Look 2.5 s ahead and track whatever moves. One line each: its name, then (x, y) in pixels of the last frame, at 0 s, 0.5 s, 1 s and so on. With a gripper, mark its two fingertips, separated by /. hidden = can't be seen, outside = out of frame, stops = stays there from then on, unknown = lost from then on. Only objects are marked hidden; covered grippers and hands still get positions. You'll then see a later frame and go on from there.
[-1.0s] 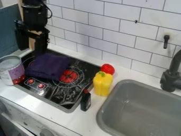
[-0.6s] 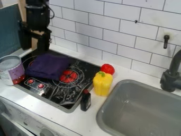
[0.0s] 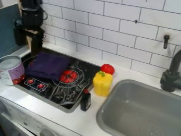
purple and white can: (12, 70) (11, 71) (9, 74) (6, 78) (5, 79) (3, 80)
robot gripper: (20, 45)/(35, 53) (11, 51)/(26, 56) (7, 60)/(23, 64) (2, 68)/(20, 73) (1, 58)/(16, 62) (0, 46)/(12, 50)

